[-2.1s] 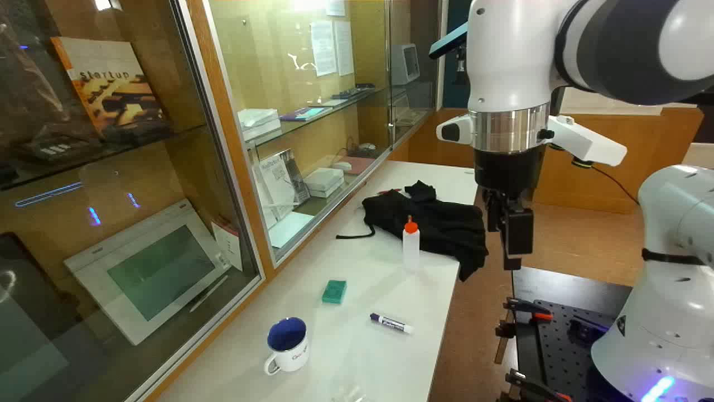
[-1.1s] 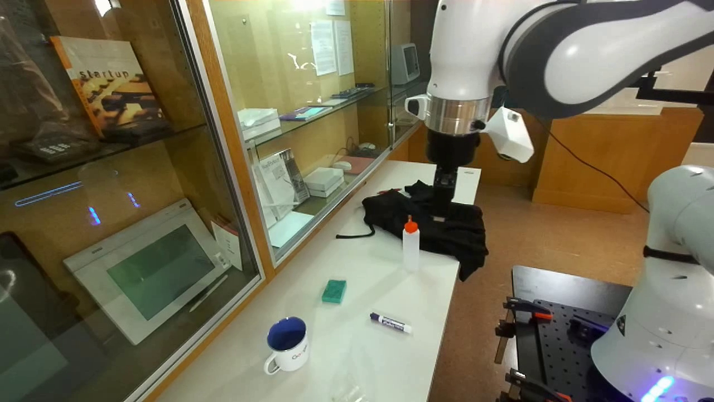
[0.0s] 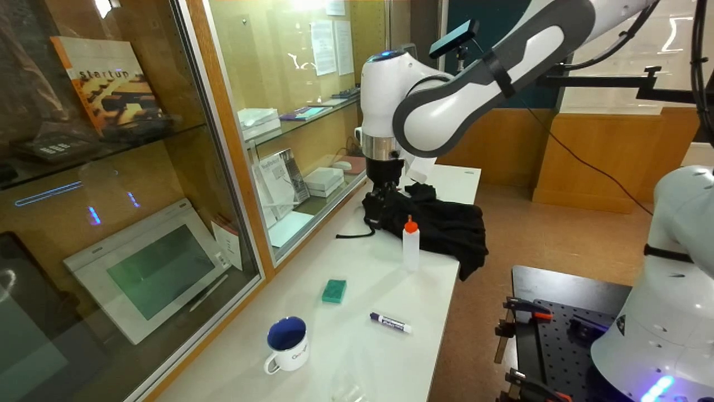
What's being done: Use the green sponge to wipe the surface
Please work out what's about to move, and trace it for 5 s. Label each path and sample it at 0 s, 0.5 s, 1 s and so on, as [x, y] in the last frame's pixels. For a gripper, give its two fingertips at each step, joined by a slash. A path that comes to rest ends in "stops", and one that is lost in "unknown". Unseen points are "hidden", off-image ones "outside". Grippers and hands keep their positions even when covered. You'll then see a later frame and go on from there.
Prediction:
green sponge: [335, 291] [335, 291] [335, 291] [335, 291] [335, 291] [335, 291] [334, 291] [332, 290] [328, 288] [314, 291] [285, 339]
gripper: [388, 206]/[376, 227] [367, 237]/[355, 256] [344, 256]/[330, 275] [343, 257]/[329, 275] [346, 268]/[331, 287] [342, 272]/[327, 290] [337, 278]/[325, 293] [331, 285]/[326, 290] [324, 285]/[323, 287] [311, 283]/[310, 285] [271, 331]/[269, 335]

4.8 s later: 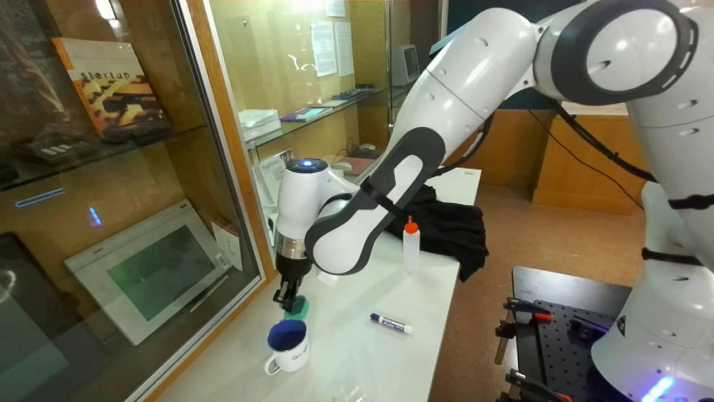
green sponge: [296, 308] [268, 386] [269, 397] [271, 401] hidden hidden hidden hidden hidden hidden hidden
gripper: [288, 303]/[287, 306] [254, 384]/[253, 389] [255, 401]/outside outside outside outside outside outside outside outside outside

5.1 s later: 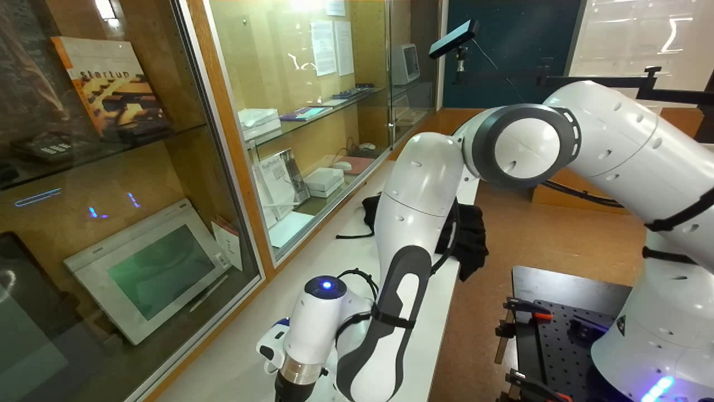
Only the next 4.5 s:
gripper: outside outside outside outside outside outside [266, 384]/outside [268, 373]/outside [281, 376]/outside unknown

